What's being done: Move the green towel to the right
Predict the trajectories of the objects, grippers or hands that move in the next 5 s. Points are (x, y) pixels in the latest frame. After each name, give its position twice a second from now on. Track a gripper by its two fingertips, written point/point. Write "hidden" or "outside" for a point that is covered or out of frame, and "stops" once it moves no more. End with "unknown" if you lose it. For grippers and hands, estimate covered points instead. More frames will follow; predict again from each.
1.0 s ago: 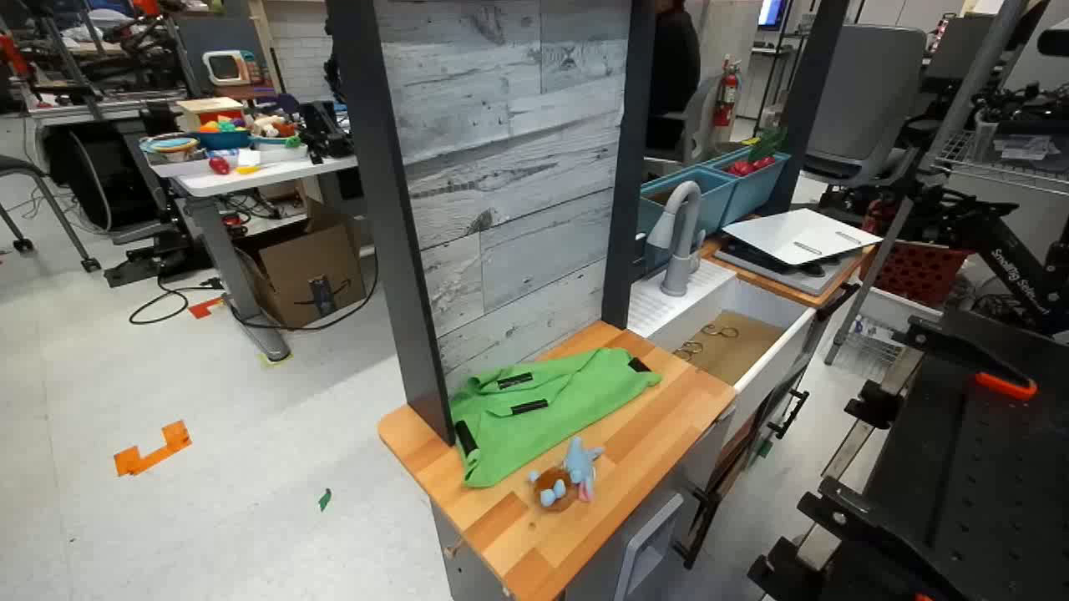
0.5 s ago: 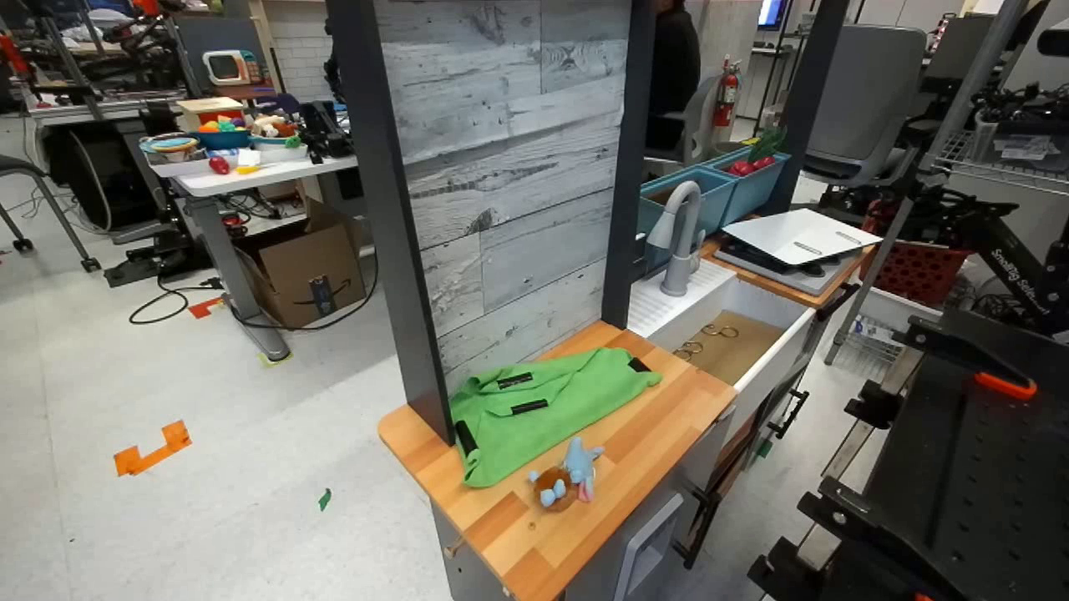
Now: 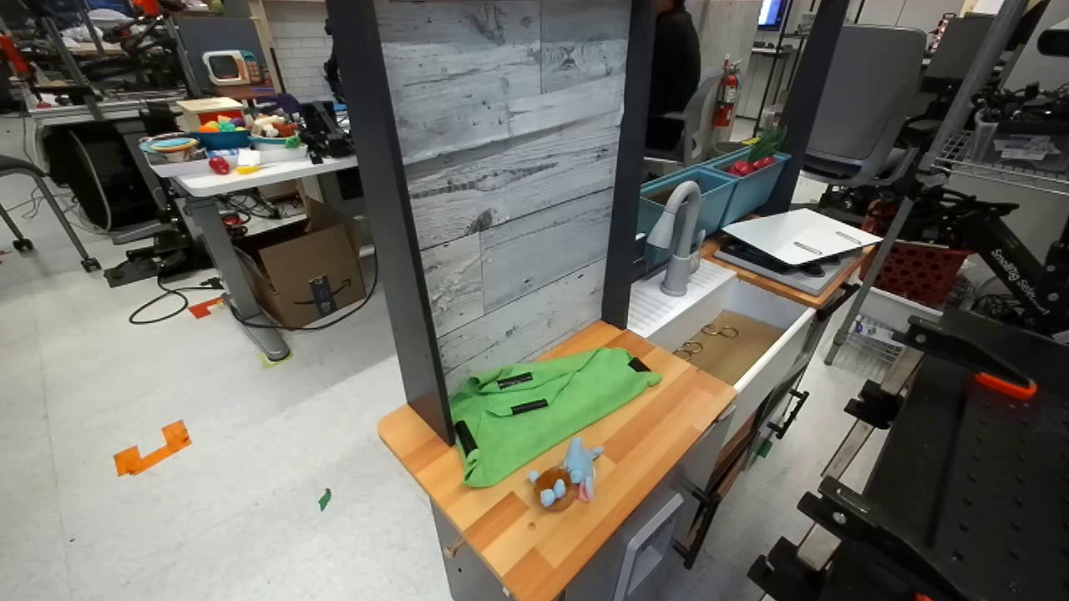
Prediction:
green towel: (540, 407) (540, 407) (540, 407) (540, 407) (540, 407) (540, 407) (540, 407) (547, 401) (560, 390) (593, 376) (628, 376)
gripper: outside outside outside (853, 97)/(774, 79) (760, 240)/(689, 252) (682, 311)/(620, 328) (611, 349)/(551, 369) (593, 377)/(536, 400) (605, 378)/(552, 403) (643, 360)/(593, 384) (683, 357)/(637, 386)

